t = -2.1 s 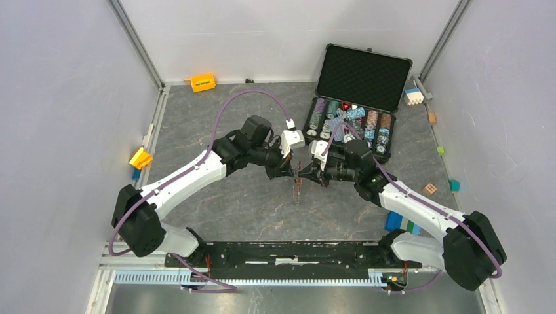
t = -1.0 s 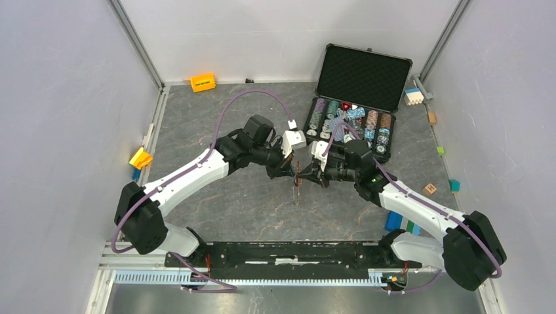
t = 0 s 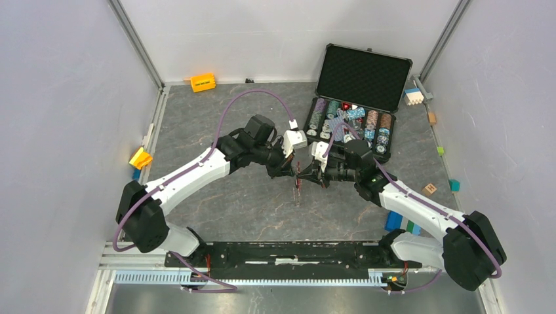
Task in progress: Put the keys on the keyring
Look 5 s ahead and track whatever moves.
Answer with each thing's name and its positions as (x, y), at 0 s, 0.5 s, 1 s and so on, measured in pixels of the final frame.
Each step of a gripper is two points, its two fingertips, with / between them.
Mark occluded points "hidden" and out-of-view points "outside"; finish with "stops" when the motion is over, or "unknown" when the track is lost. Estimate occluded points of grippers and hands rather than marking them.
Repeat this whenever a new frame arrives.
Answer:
robot's left gripper: (294, 174)/(294, 174) (292, 173)/(292, 173) (292, 173)/(292, 173) (291, 173)/(291, 173) (291, 178)/(291, 178) (293, 183)/(293, 183) (292, 184)/(292, 184) (293, 186)/(293, 186) (291, 185)/(291, 187) (281, 180)/(282, 185) (287, 180)/(285, 191)

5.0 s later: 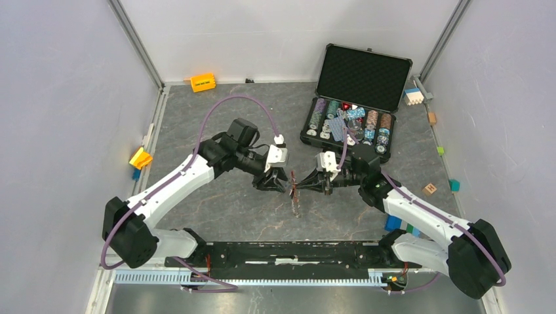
robot's right gripper: (296, 186)/(296, 186) (296, 186)/(296, 186) (296, 185)/(296, 185) (296, 186)/(296, 186) (296, 186)/(296, 186) (296, 186)/(296, 186) (296, 186)/(296, 186) (296, 186)/(296, 186) (296, 185)/(296, 185) (296, 186)/(296, 185) (298, 184)/(298, 175)

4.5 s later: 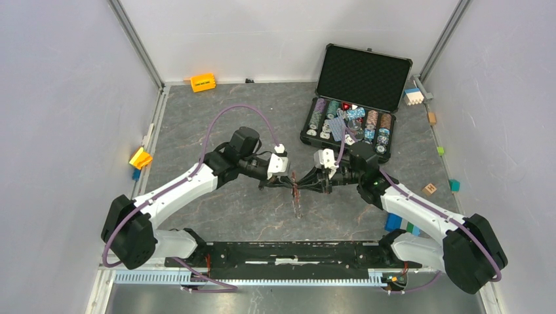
small dark-headed key: (294, 193) (289, 191) (284, 189) (283, 188) (292, 192) (291, 191) (291, 191) (293, 193) (296, 192) (298, 191) (301, 190)
robot's left gripper: (293, 186)/(293, 186) (287, 182)/(287, 182) (282, 178)/(282, 178) (283, 182)/(283, 182) (295, 186)/(295, 186) (295, 186)/(295, 186) (295, 187)/(295, 187) (295, 186)/(295, 187) (291, 181)/(291, 187) (294, 181)/(294, 188) (298, 182)/(298, 185)

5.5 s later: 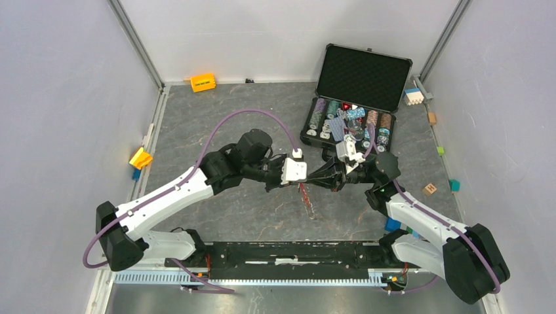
red keyring holder with metal rings: (306, 198) (308, 198) (307, 196) (306, 195) (305, 197) (303, 199) (300, 196) (298, 193) (295, 190) (291, 189) (288, 188)
small dark-headed key: (301, 189) (303, 190) (303, 188) (302, 188) (302, 188) (301, 189) (298, 187) (295, 185) (292, 183) (289, 182) (285, 181)
robot's left gripper: (298, 183)/(298, 183) (300, 185)/(300, 185) (302, 184)/(302, 187) (301, 179)/(301, 184) (302, 181)/(302, 185) (302, 181)/(302, 184) (303, 182)/(303, 182) (299, 178)/(299, 178) (293, 177)/(293, 177) (287, 169)/(287, 169) (285, 174)/(285, 174)

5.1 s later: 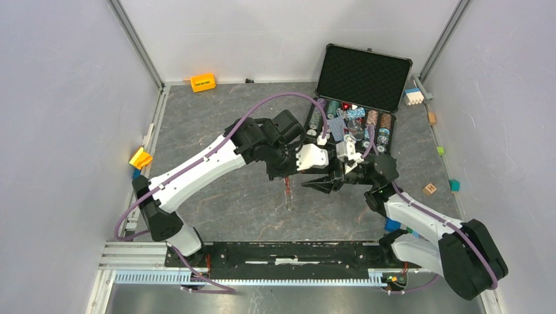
red keyring holder with metal rings: (288, 188) (296, 194) (296, 196) (294, 197) (295, 197) (296, 198) (298, 196) (300, 193) (301, 191) stops
small dark-headed key: (285, 181) (292, 187) (293, 189) (291, 190) (292, 190) (293, 191) (295, 189) (298, 187) (299, 185) stops
robot's left gripper: (286, 176)/(286, 176) (293, 182)/(293, 182) (294, 182)/(294, 182) (293, 183)/(293, 183) (293, 184)/(293, 184) (293, 184)/(293, 184) (290, 174)/(291, 180) (292, 182)/(292, 186) (299, 182)/(299, 184) (296, 176)/(296, 182) (297, 175)/(298, 182)
robot's right gripper: (302, 182)/(302, 171) (300, 181)/(300, 175) (298, 183)/(298, 180) (296, 184)/(296, 182) (295, 183)/(295, 183) (296, 182)/(296, 182) (298, 181)/(298, 181) (301, 176)/(301, 176) stops

